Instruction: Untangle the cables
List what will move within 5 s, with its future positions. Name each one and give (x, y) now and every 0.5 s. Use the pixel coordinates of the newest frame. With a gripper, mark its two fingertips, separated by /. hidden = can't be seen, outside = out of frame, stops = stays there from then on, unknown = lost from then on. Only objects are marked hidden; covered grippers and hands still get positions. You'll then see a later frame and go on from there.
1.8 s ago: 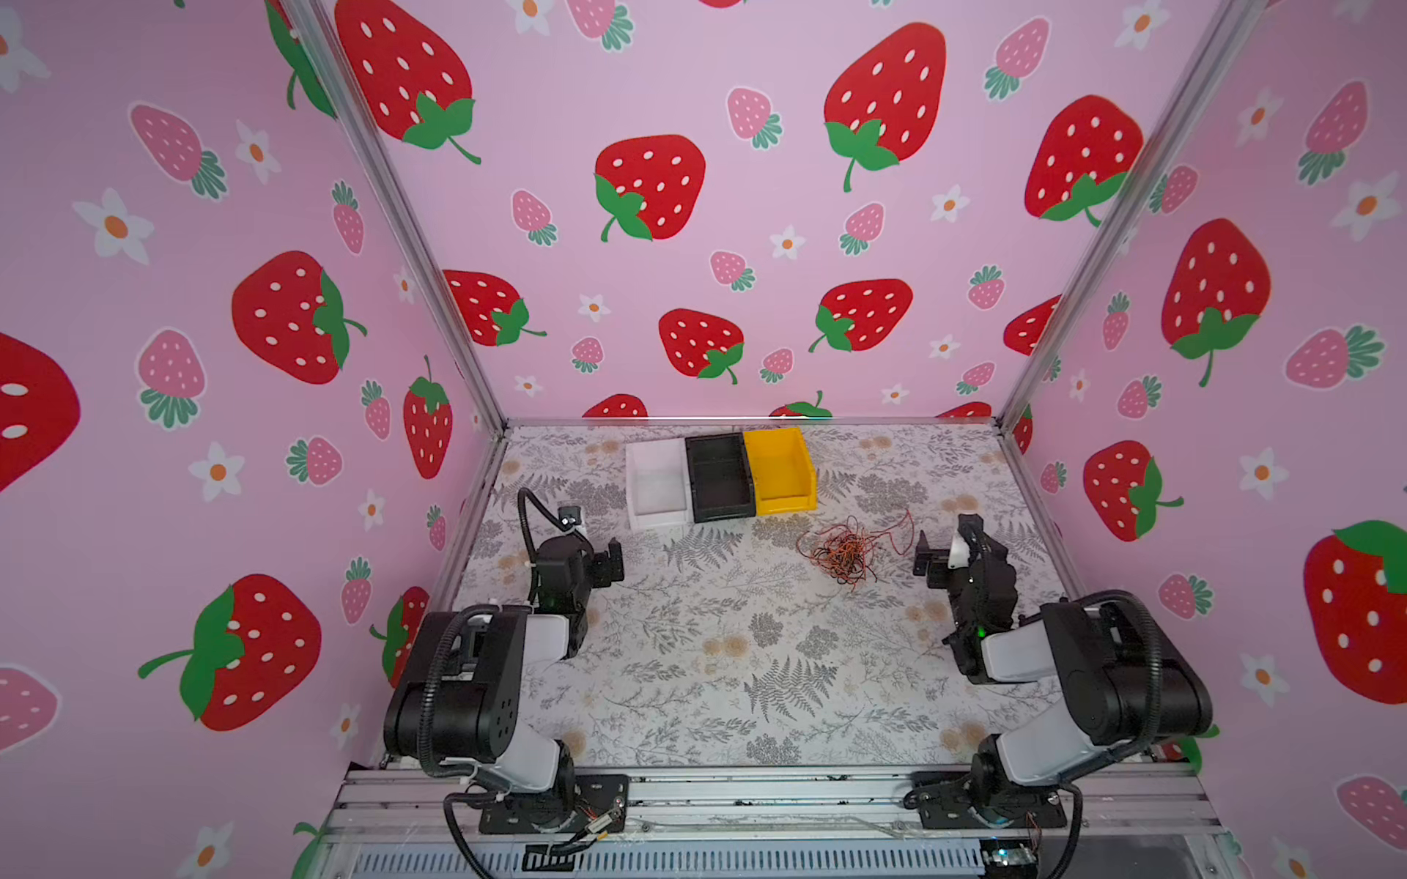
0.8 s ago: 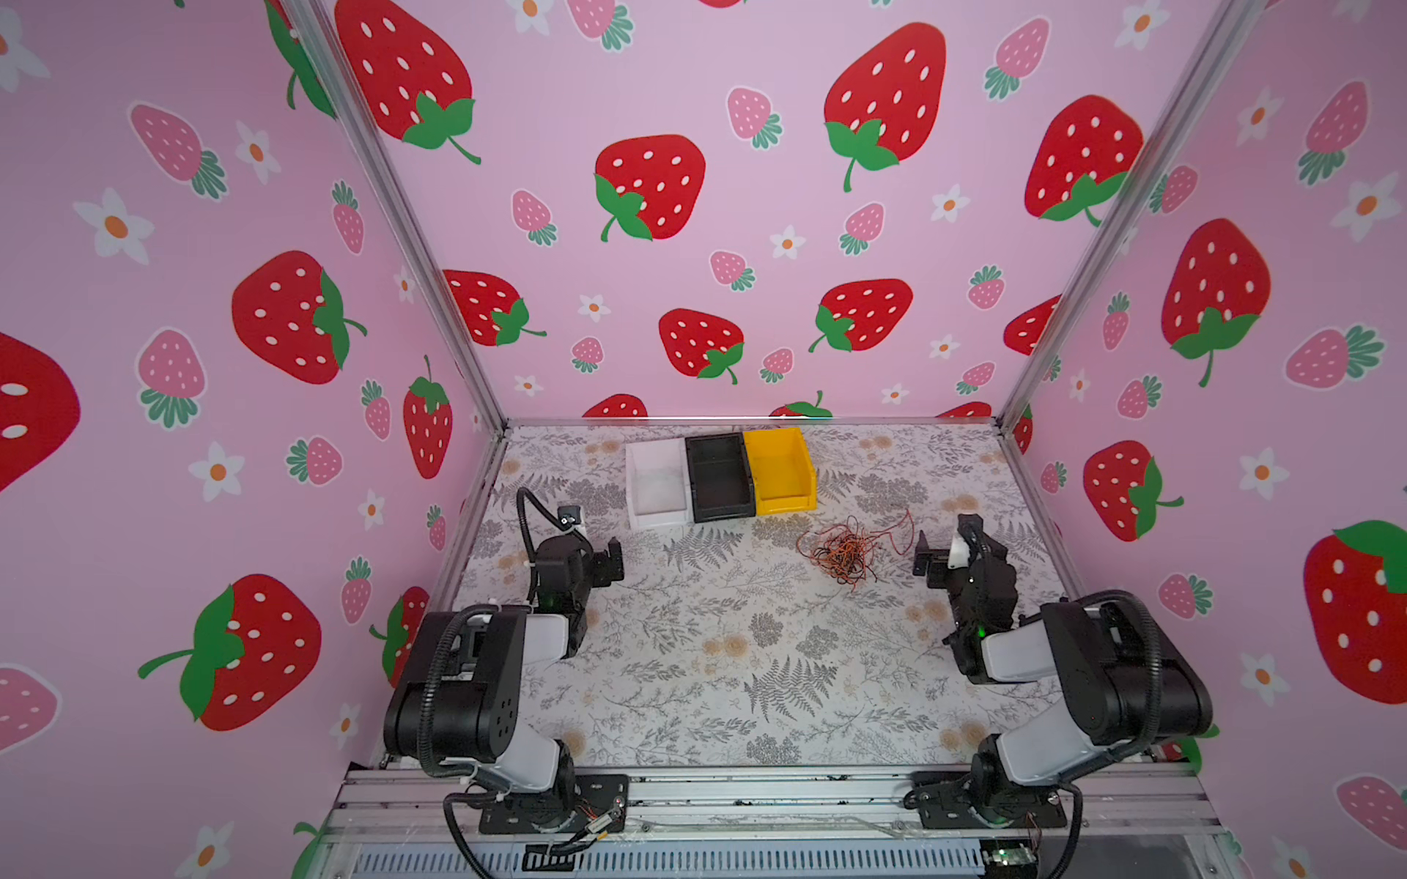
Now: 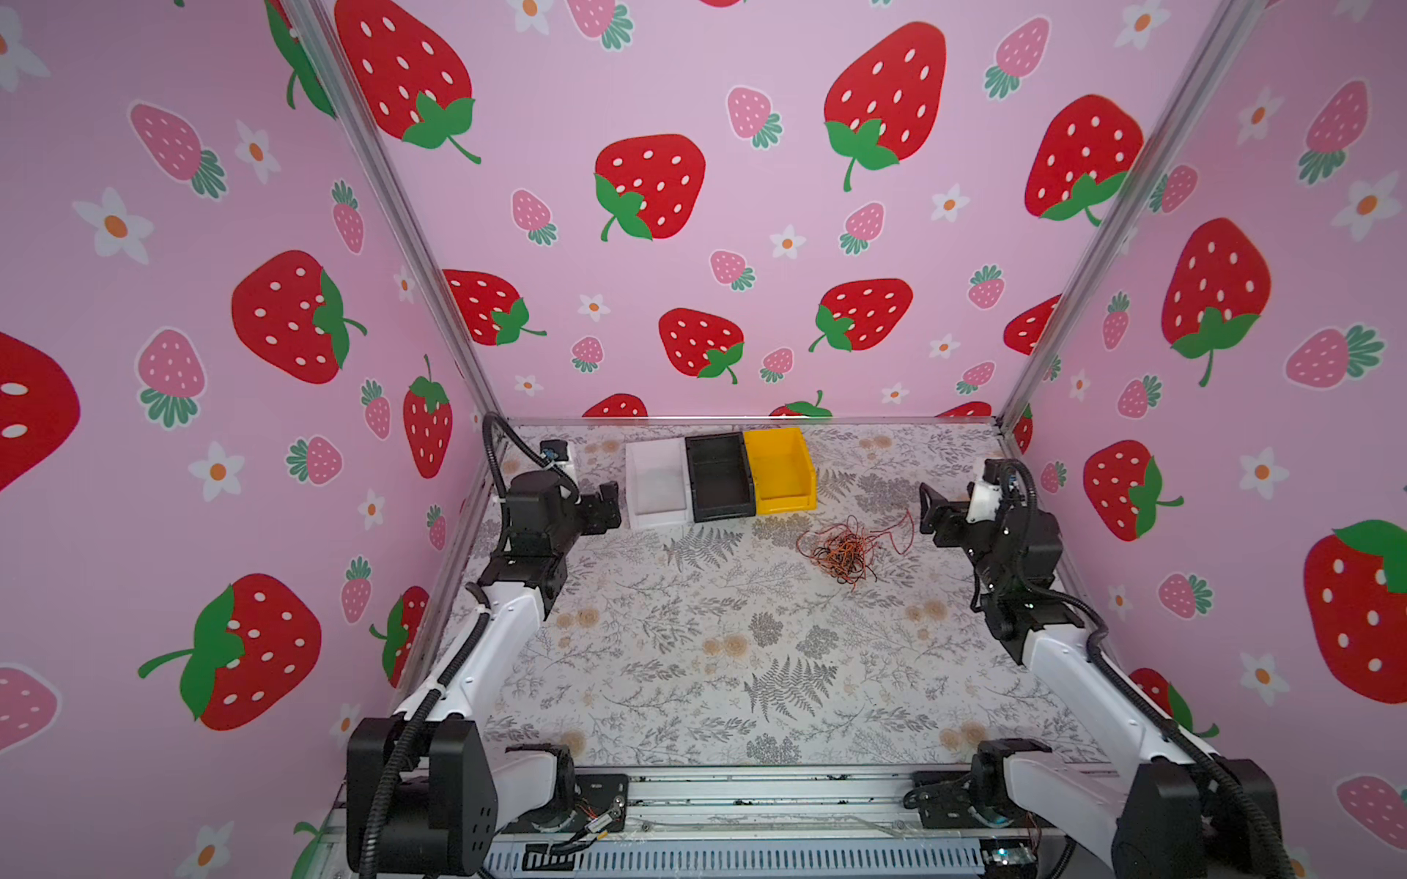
thin red cable: (868, 541) (868, 541) (868, 541) (868, 538) (866, 534) (865, 532) (865, 529) (868, 523) (889, 514) (907, 511) (894, 501)
robot's left gripper: (569, 489)/(617, 486) (735, 497)/(771, 517) (792, 503)/(821, 527) (805, 518)/(832, 542) (814, 524)/(833, 548) (820, 537)/(830, 563) (817, 551)/(826, 578) (825, 562)/(829, 571) (805, 552)/(806, 552) (790, 549)/(790, 550) (811, 542)/(825, 578)
robot's right gripper: (923, 486)/(965, 489) (865, 521)/(891, 525) (876, 535)/(896, 537) (889, 543)/(893, 543) (889, 532)/(890, 532) (872, 531)/(873, 531) (875, 529)/(876, 529) (876, 524)/(877, 524) (931, 498)/(933, 498) (962, 488)/(963, 488) (926, 494)/(928, 494)

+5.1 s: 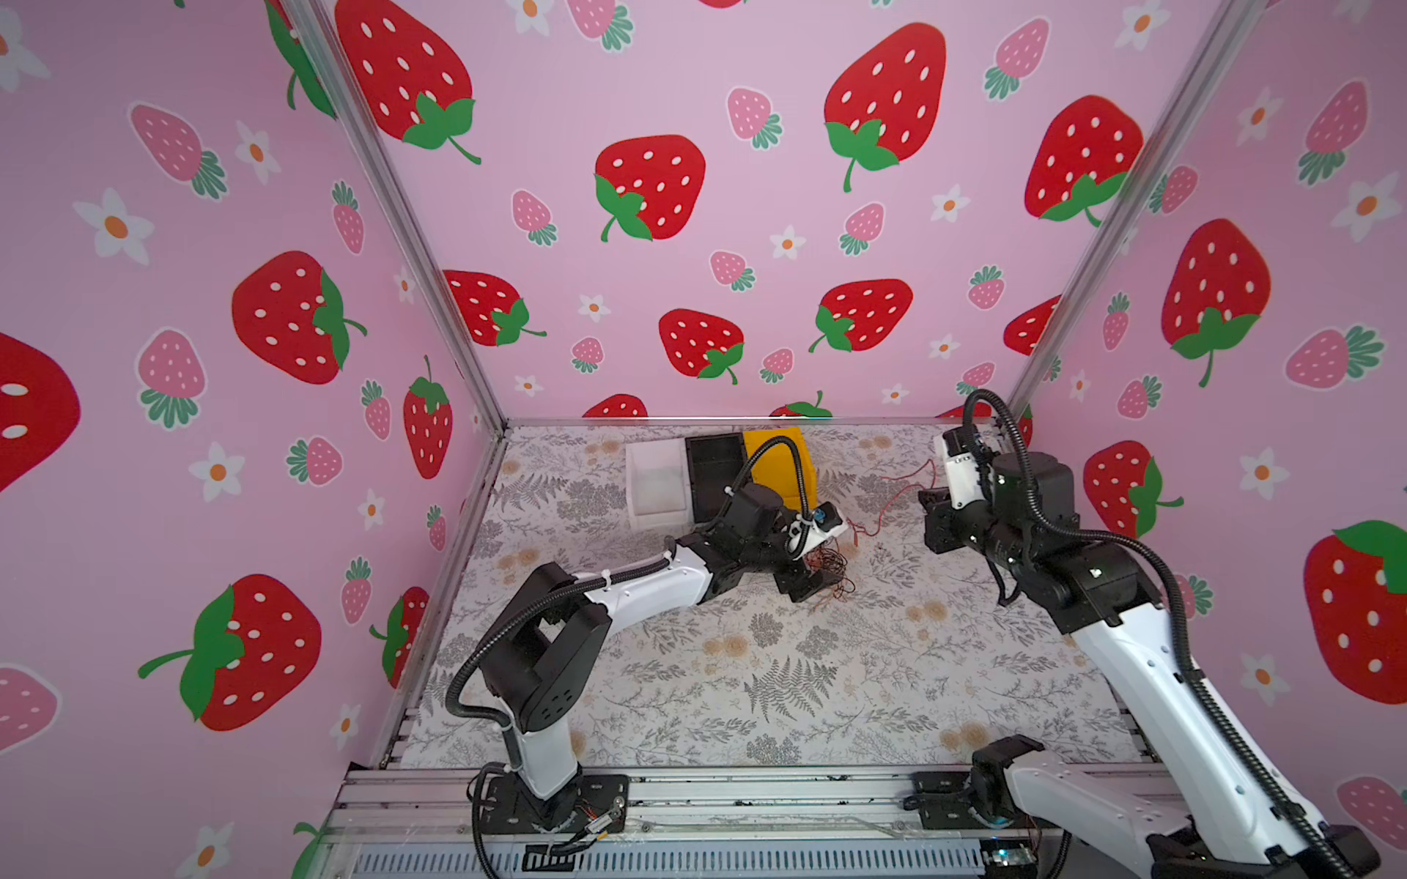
tangle of orange and black cables: (824, 569) (822, 574) (820, 563) (803, 548) stops
thin red cable: (890, 499) (884, 499) (890, 492) (909, 488) (968, 498) (955, 484) (907, 463) (849, 439) (791, 439) (776, 444) (774, 453)
thin red cable: (829, 560) (829, 558) (827, 547) (812, 535) (803, 538) (809, 540) stops
robot's left gripper: (822, 534)/(839, 578) (815, 526)/(842, 563) (820, 517)/(825, 522) (807, 512)/(808, 513) (796, 520)/(796, 520) (800, 533)/(800, 533) (787, 520)/(807, 547) (732, 491)/(763, 519) (678, 503)/(713, 527) (667, 502)/(702, 524) (664, 507)/(699, 528)
robot's right gripper: (922, 495)/(923, 494) (913, 496)/(914, 496) (923, 494)/(924, 494) (968, 491)/(969, 491) (1026, 482)/(1028, 482) (1023, 485)/(1024, 485) (969, 462)/(971, 462) (906, 418)/(907, 418) (854, 404)/(855, 404) (815, 397)/(816, 397) (801, 416)/(802, 416)

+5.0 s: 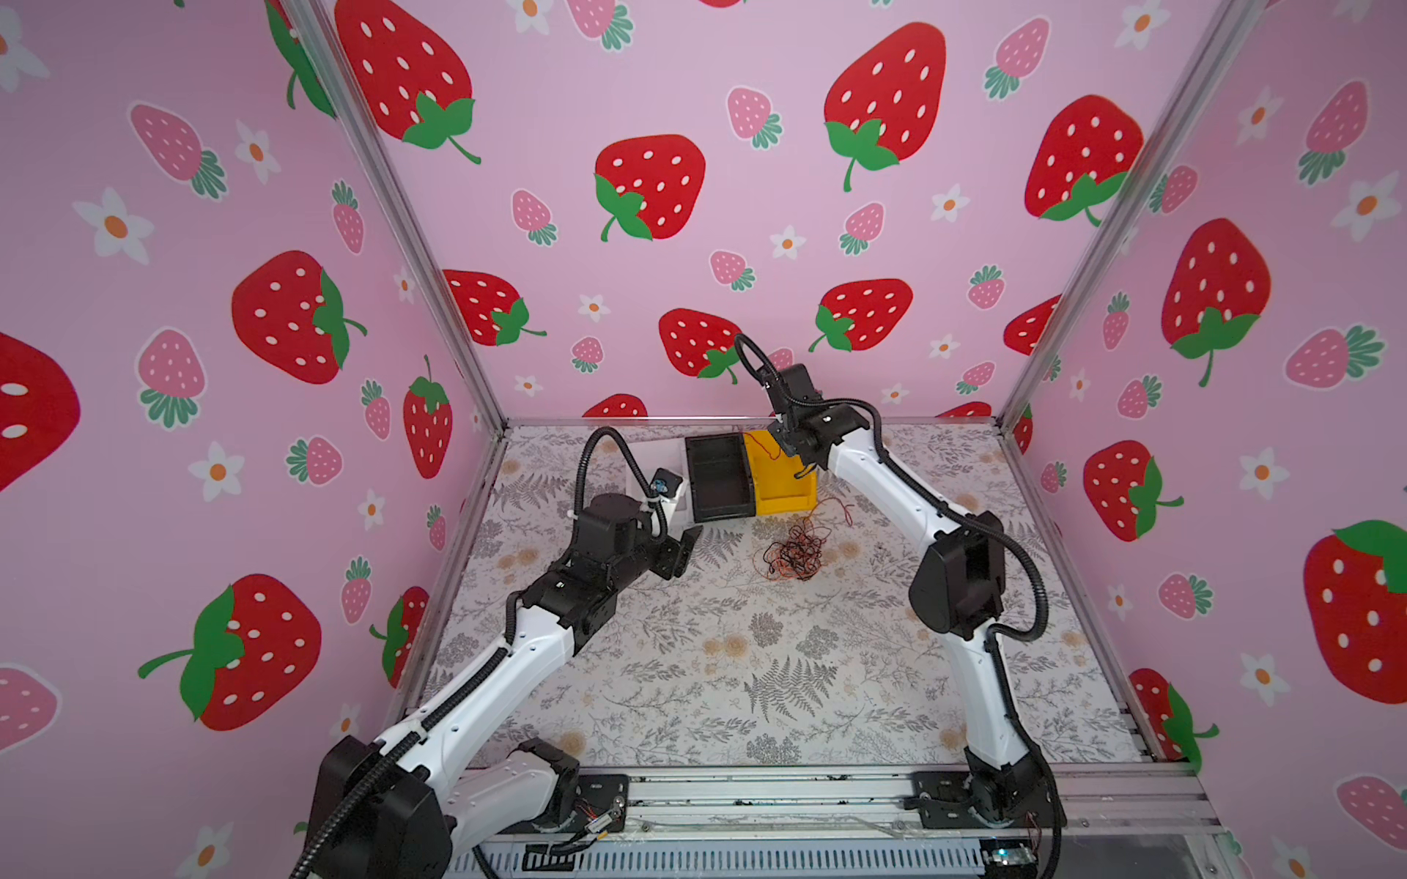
tangle of orange and black cables: (796, 554) (796, 554) (796, 554) (796, 554) (796, 554) (796, 554) (796, 554) (790, 553) (775, 552) (761, 554) (748, 548)
thin red cable: (813, 532) (813, 532) (813, 532) (813, 532) (813, 532) (813, 532) (813, 532) (821, 524) (835, 511) (846, 503) (857, 516)
robot's left gripper: (664, 507)/(699, 528) (667, 509)/(701, 530) (667, 509)/(701, 530) (668, 513)/(702, 534) (694, 522)/(722, 544) (772, 530)/(790, 549) (785, 534)/(804, 553) (788, 553)/(789, 554) (765, 553)/(765, 554) (725, 560)/(726, 561) (694, 550)/(695, 551)
robot's right gripper: (801, 416)/(802, 416) (779, 438)/(780, 437) (773, 462)/(773, 462) (769, 470)/(790, 459) (786, 435)/(821, 421) (842, 531)/(874, 527) (841, 520)/(849, 519) (876, 483)/(877, 483) (943, 450)/(943, 450) (956, 457)/(956, 457) (988, 479)/(989, 479)

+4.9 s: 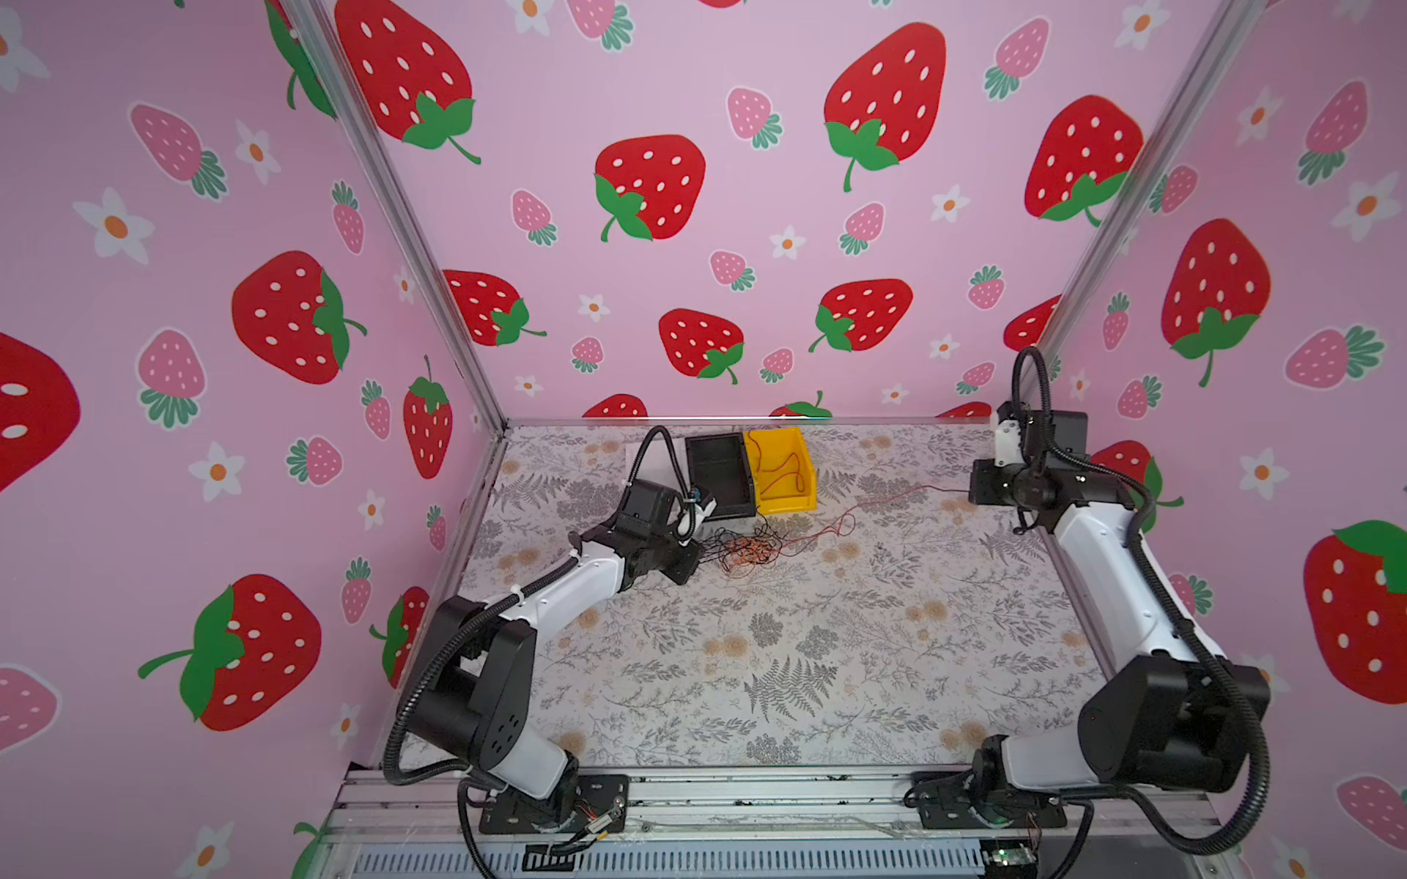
tangle of orange and black cables: (745, 547) (758, 553) (762, 573) (765, 578) (770, 575) (775, 578) (783, 576) (784, 578) (779, 572) (777, 565) (777, 557)
thin red cable: (853, 516) (872, 516) (862, 541) (849, 553) (844, 549) (842, 549) (842, 545) (846, 541) (889, 510) (902, 492) (887, 488)
robot's left gripper: (698, 551)/(698, 551) (691, 554)/(692, 554) (705, 560)/(705, 560) (716, 558)/(733, 577) (758, 553)/(772, 584) (769, 576)/(779, 602) (778, 580)/(782, 592) (782, 587)/(782, 588) (770, 576)/(770, 576) (744, 576)/(745, 577) (742, 574)/(742, 575)
robot's right gripper: (981, 477)/(982, 477) (1007, 486)/(1008, 486) (955, 525)/(956, 525) (936, 527)/(955, 531) (898, 514)/(929, 517) (858, 559)/(888, 558) (824, 568)/(844, 584) (821, 576)/(827, 584) (853, 547)/(854, 548) (912, 505)/(913, 506) (899, 515)/(900, 515)

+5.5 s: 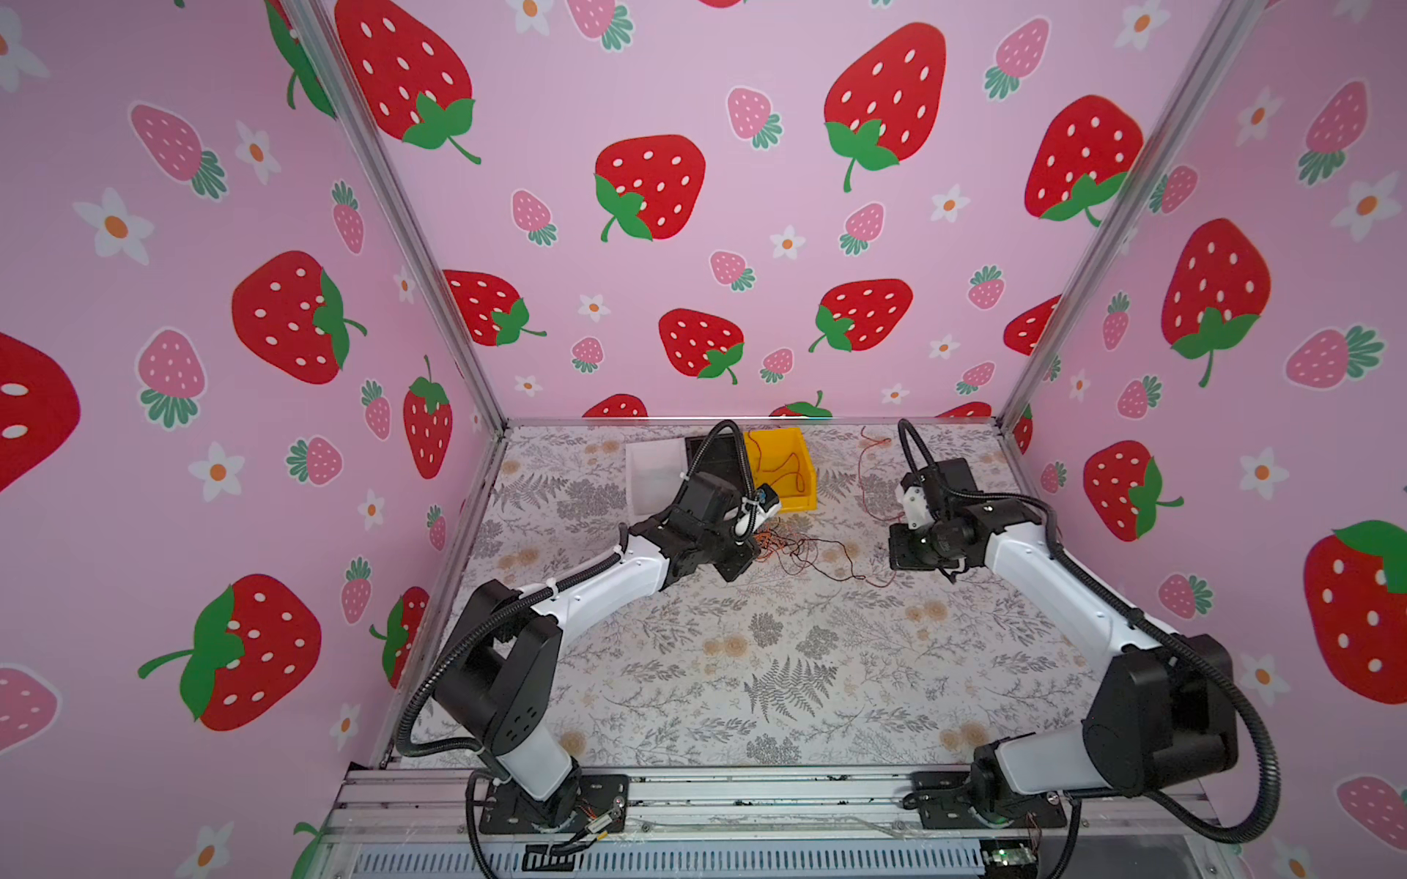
tangle of orange and black cables: (778, 549) (760, 552) (747, 563) (735, 575) (726, 582) stops
thin red cable: (873, 483) (882, 476) (852, 451) (811, 425) (781, 409) (767, 409) (769, 416) (769, 424) (773, 434) (776, 444) (779, 451)
robot's left gripper: (755, 542)/(755, 542) (740, 546)/(741, 546) (724, 576)/(724, 577) (713, 579)/(725, 594) (702, 512)/(738, 549) (723, 405)/(762, 432) (740, 429)/(761, 438) (758, 431)/(759, 431) (772, 456)/(773, 457) (781, 453)/(782, 453) (780, 465)/(781, 465)
robot's right gripper: (892, 556)/(893, 556) (913, 555)/(914, 555) (844, 479)/(845, 479) (821, 465)/(822, 464) (844, 476)/(844, 476) (855, 492)/(856, 491) (851, 480)/(852, 479) (821, 455)/(821, 455) (794, 428)/(795, 428) (784, 432)/(785, 432) (788, 451)/(788, 451)

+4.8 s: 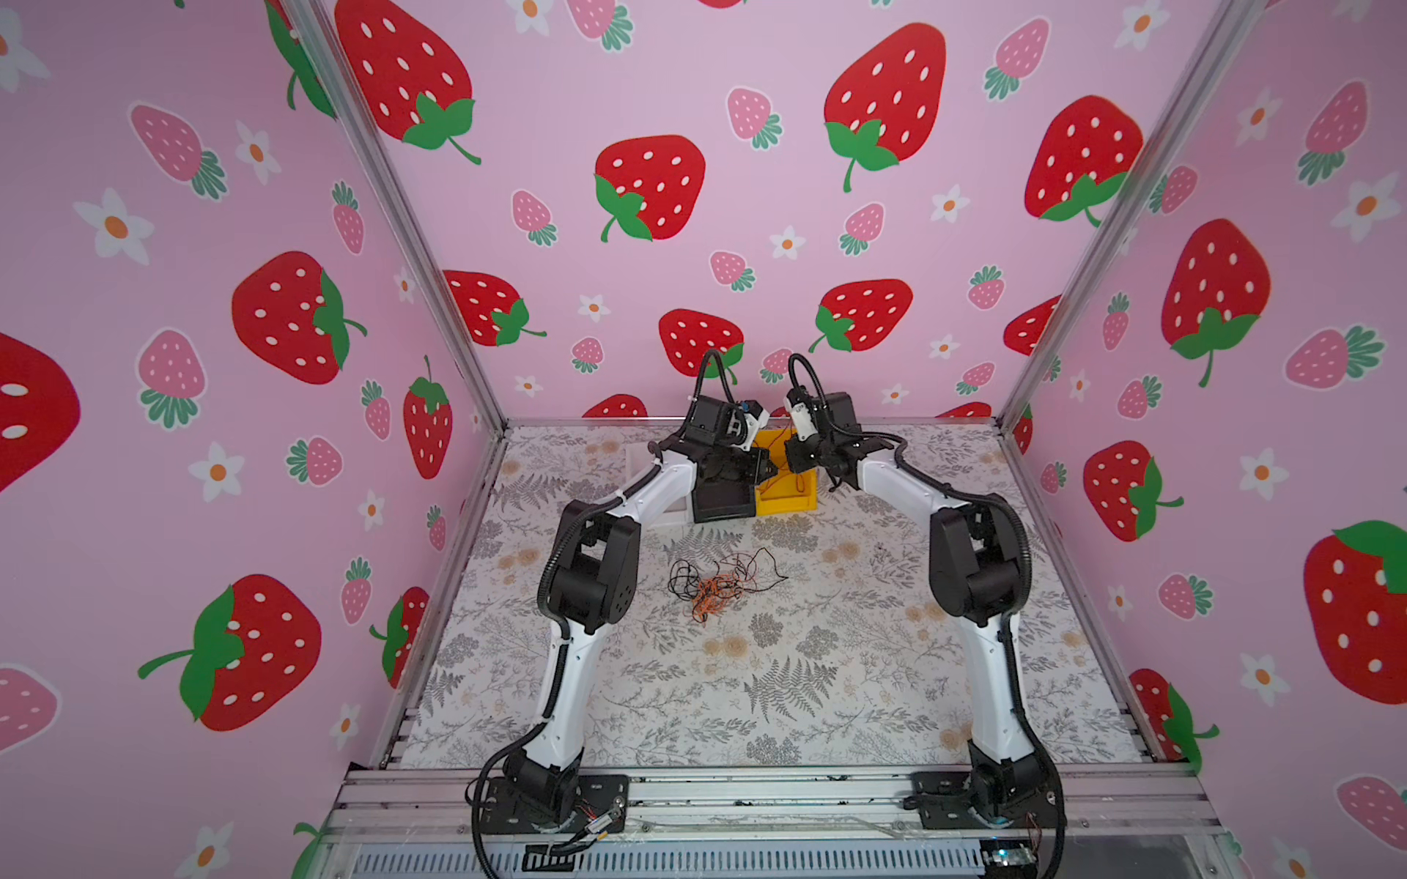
robot's left gripper: (779, 469)/(779, 469) (780, 469)/(780, 469) (782, 468)/(783, 468) (784, 467)/(787, 467) (776, 471)/(798, 474) (760, 449)/(806, 459) (749, 449)/(795, 467) (710, 503)/(736, 518) (708, 563)/(731, 577) (711, 570)/(730, 581) (708, 581)/(730, 594)
robot's right gripper: (788, 443)/(789, 443) (783, 455)/(793, 452) (783, 438)/(809, 431) (807, 471)/(835, 463) (822, 482)/(851, 474) (828, 482)/(857, 475) (837, 487)/(867, 480) (798, 525)/(820, 516) (763, 562)/(781, 551) (748, 565)/(763, 554) (746, 574)/(748, 573)

